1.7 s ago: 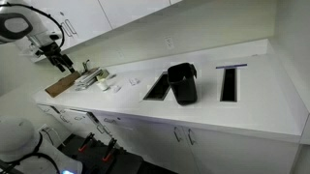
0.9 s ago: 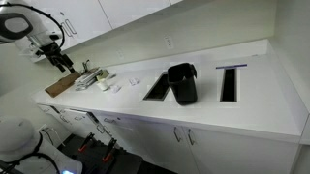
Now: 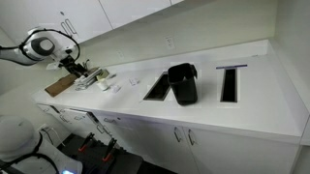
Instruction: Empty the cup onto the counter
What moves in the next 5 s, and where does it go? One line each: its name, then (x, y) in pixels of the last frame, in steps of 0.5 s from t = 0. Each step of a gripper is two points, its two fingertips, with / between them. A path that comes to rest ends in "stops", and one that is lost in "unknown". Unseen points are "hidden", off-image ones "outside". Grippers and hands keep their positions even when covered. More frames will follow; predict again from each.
gripper: (87, 77)/(80, 77) (90, 77)/(83, 77) (94, 76)/(88, 76) (101, 77)/(95, 77) (104, 78)/(98, 78) (106, 80)/(100, 80) (105, 83)/(102, 82) (104, 83)/(104, 83) (102, 82)/(102, 82) (101, 76)/(100, 77) (104, 76)/(104, 76)

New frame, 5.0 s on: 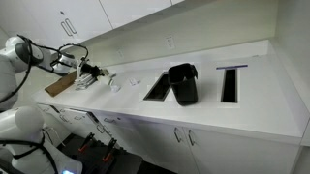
white paper cup: (106, 80) (107, 80) (108, 79) (109, 79) (110, 77) (110, 76) (110, 75) (110, 74) stops

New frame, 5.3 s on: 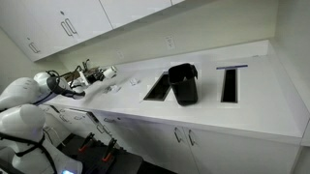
white paper cup: (110, 72) (107, 70) (104, 71) (101, 72) (100, 73) (99, 73) (97, 75) (95, 76) (94, 77) (92, 77) (91, 79)
gripper: (106, 71)/(106, 71) (103, 68)/(103, 68) (100, 69)/(100, 69) (97, 68)/(97, 68) (96, 68)/(96, 69) (96, 69)/(96, 69) (95, 70)/(95, 70) (95, 72)/(95, 73) (95, 73)/(95, 73) (92, 74)/(92, 74) (91, 74)/(90, 74)

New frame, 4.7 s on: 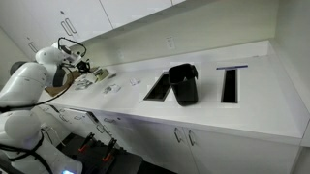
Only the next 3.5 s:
white paper cup: (91, 78) (91, 81) (92, 83) (92, 86) stops
gripper: (91, 73)/(91, 74) (90, 74)/(90, 75) (93, 78)/(93, 78) (94, 82)/(93, 82) (93, 84)/(93, 84) (95, 83)/(90, 86) (92, 77)/(84, 82) (89, 72)/(81, 78)

